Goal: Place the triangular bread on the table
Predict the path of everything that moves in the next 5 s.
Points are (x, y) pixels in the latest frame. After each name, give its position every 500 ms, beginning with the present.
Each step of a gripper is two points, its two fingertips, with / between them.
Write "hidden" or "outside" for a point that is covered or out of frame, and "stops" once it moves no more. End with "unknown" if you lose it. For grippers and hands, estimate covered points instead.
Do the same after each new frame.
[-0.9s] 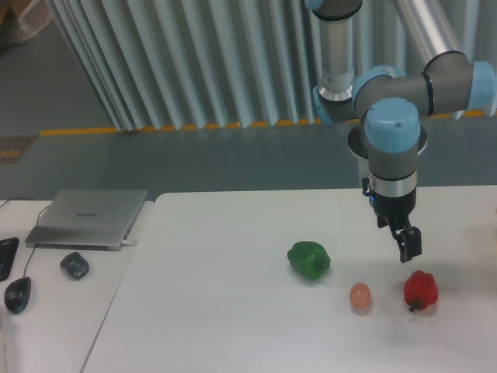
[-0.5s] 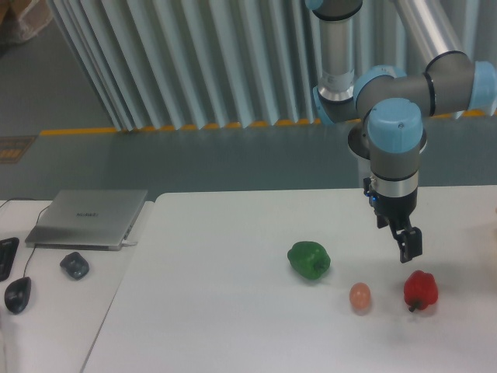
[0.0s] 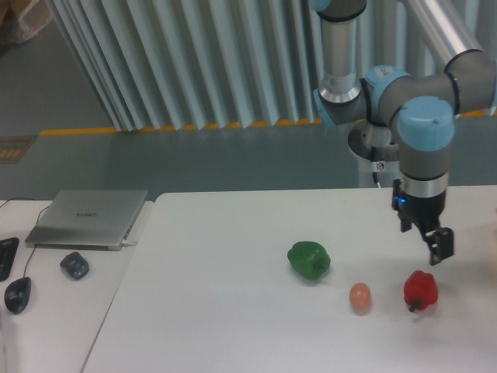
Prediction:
gripper: (432, 261)/(406, 232) (474, 259)/(446, 228) outside/(493, 219) outside outside outside outside outside outside outside outside

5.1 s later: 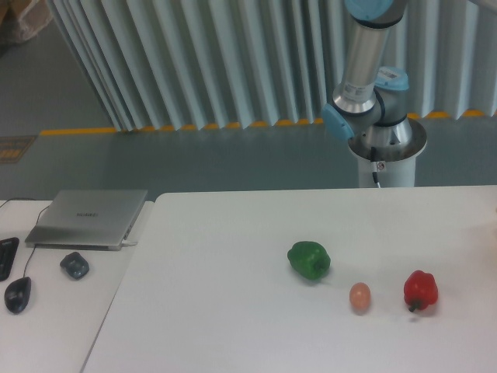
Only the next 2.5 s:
triangular bread: hidden (486, 228) (449, 246) (440, 250) (433, 251) (426, 252)
gripper: outside (485, 225)/(480, 220) (447, 246)/(442, 241) (440, 247)/(435, 242) (454, 258)/(427, 231) (467, 266)/(434, 237)

